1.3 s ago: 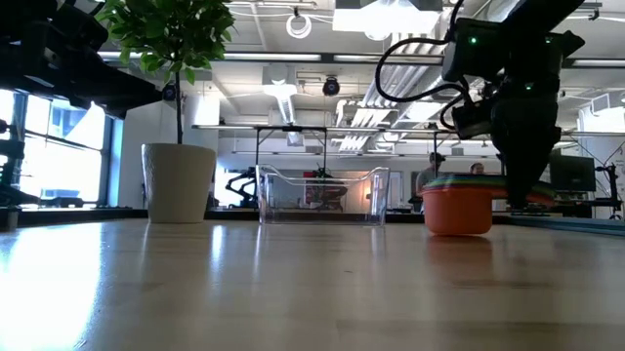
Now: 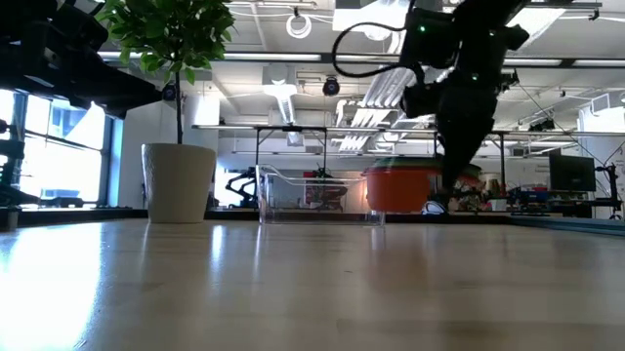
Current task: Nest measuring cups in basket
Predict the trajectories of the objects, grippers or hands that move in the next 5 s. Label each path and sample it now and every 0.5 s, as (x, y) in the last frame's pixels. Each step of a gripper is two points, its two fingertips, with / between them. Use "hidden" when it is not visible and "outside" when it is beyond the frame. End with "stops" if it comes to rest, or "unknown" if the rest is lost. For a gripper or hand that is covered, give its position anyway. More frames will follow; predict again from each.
stack of nested measuring cups, orange outermost: (411, 183) (356, 128) (316, 138) (315, 181) (319, 194) (322, 202) stops
robot's right gripper: (448, 186)/(448, 188) (388, 135)/(390, 139) (338, 143)/(341, 145) (335, 182)/(339, 184) (338, 196)/(342, 198) (341, 197)/(346, 199) (340, 197)/(348, 200) (334, 159)/(342, 167) (335, 87)/(341, 100) (361, 46)/(364, 67) (451, 61)/(448, 86)

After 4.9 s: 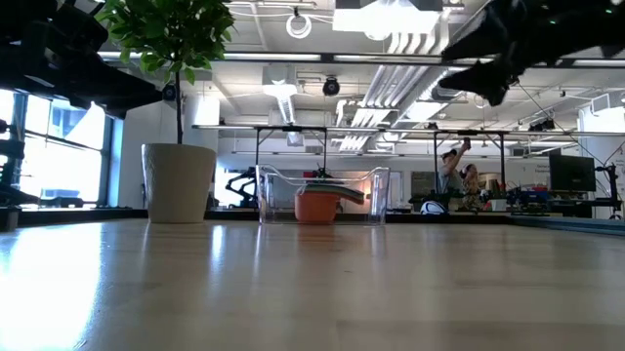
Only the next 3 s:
robot's right gripper: (436, 57)/(434, 83) (476, 76)/(470, 101) (483, 89)/(474, 115) stops

